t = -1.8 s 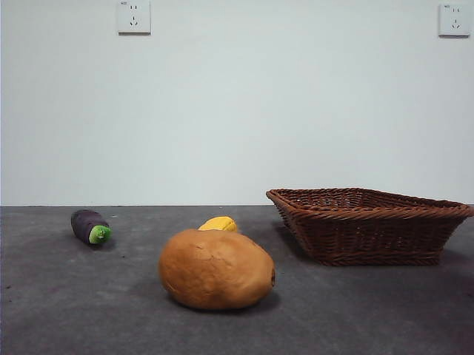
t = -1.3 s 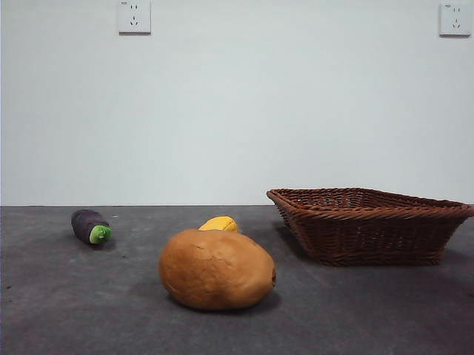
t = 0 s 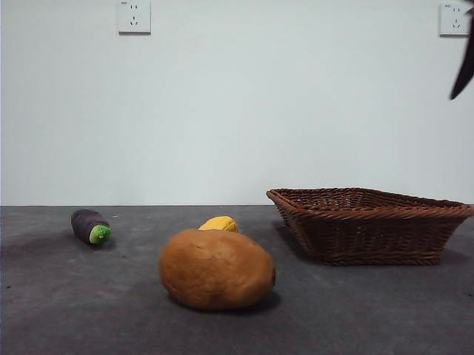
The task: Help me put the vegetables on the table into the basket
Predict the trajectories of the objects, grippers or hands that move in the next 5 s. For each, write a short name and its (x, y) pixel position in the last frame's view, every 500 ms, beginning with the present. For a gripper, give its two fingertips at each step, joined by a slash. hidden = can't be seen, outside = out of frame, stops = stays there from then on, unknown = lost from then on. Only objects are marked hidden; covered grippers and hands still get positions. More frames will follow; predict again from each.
brown wicker basket: (370, 226) (370, 226) (370, 226) (389, 178) (404, 126) (407, 107) (408, 108) (409, 108) (338, 89) (359, 96) (399, 105)
yellow corn cob: (217, 229) (217, 229) (217, 229) (217, 229) (217, 229) (216, 229) (245, 148) (293, 17) (260, 72) (282, 105) (330, 116)
left gripper: outside (0, 163)/(4, 152) (0, 166)/(11, 155) (92, 158)/(120, 144) (161, 196)/(211, 184) (180, 235)/(236, 228) (221, 161)/(261, 152) (283, 32)/(299, 16) (247, 82)/(275, 67) (217, 69)/(273, 38) (187, 80)/(220, 55)
right gripper: (451, 99)/(473, 118) (388, 162)/(440, 181) (396, 205)/(413, 210) (426, 160)/(434, 161) (450, 107)/(458, 109) (457, 90)/(466, 92) (454, 88)/(463, 90) (447, 85)/(456, 87) (369, 63)/(379, 63) (388, 72)/(398, 72) (430, 85)/(439, 85)

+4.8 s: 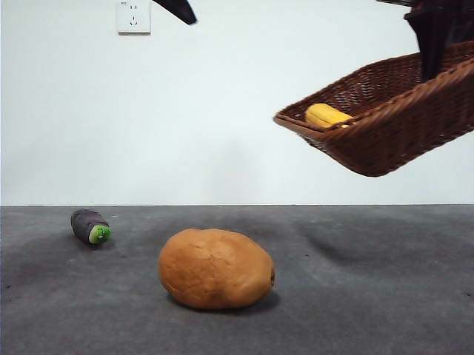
brown wicker basket: (398, 106) (400, 102) (398, 101) (398, 101) (396, 101) (383, 101) (344, 94) (353, 97) (364, 101) stops
yellow corn cob: (330, 120) (330, 111) (327, 109) (327, 109) (325, 109) (311, 110) (267, 106) (279, 112) (292, 118) stops
large brown potato: (216, 269) (216, 269) (216, 269) (214, 269) (233, 180) (293, 13) (349, 77) (340, 101) (347, 109) stops
purple eggplant with green stem: (90, 226) (90, 226) (90, 226) (90, 226) (90, 226) (90, 226) (90, 226) (90, 226) (90, 226) (90, 226) (103, 192)
left gripper: (193, 23)/(241, 0) (178, 176)/(187, 148) (205, 232)/(211, 208) (209, 283)/(212, 254) (196, 291)/(201, 263) outside (308, 93)/(377, 62) (253, 92)/(331, 57) (84, 149)/(147, 146) (59, 225)/(120, 218) (83, 199)/(129, 194)
right gripper: (428, 87)/(438, 87) (432, 81)/(442, 82) (430, 80)/(440, 81) (430, 80)/(439, 81) (428, 80)/(437, 81) (415, 78)/(425, 78) (378, 69)/(389, 70) (383, 77)/(393, 77) (392, 84)/(401, 84) stops

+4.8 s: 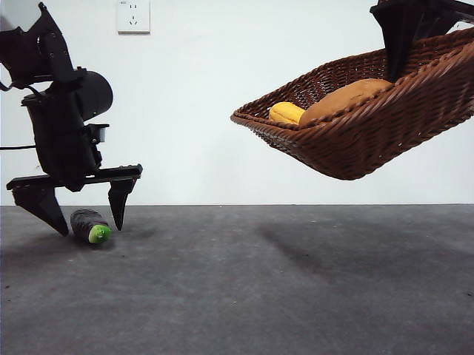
brown wicker basket: (364, 101) (364, 101) (337, 86) (311, 77) (311, 87) (351, 168) (364, 228) stops
yellow corn cob: (292, 118) (292, 118) (265, 91) (234, 80) (234, 95) (286, 167) (303, 208) stops
large brown potato: (347, 109) (347, 109) (314, 86) (281, 74) (273, 87) (320, 165) (334, 218) stops
purple eggplant with green stem: (90, 226) (119, 151) (190, 58) (239, 41) (264, 77) (313, 157) (333, 207) stops
left gripper: (66, 235)/(120, 230) (104, 154)/(140, 151) (179, 65)/(218, 57) (224, 47)/(271, 29) (229, 50)/(285, 0) outside outside outside outside outside outside
right gripper: (392, 84)/(401, 84) (392, 84)/(401, 84) (370, 65)/(380, 65) (345, 52)/(356, 53) (341, 59)/(352, 60) (381, 143)/(390, 145) (393, 209)/(404, 210) (398, 95)/(466, 109) outside outside outside

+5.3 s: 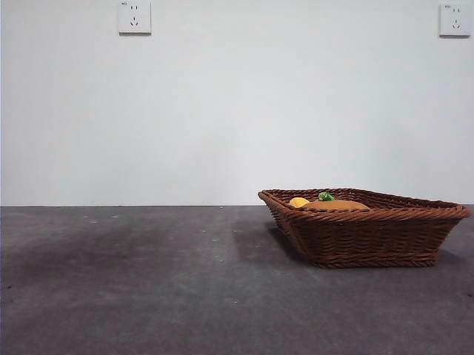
right gripper: outside outside (434, 20)/(473, 22) (404, 11)/(473, 0) outside outside outside outside outside outside outside

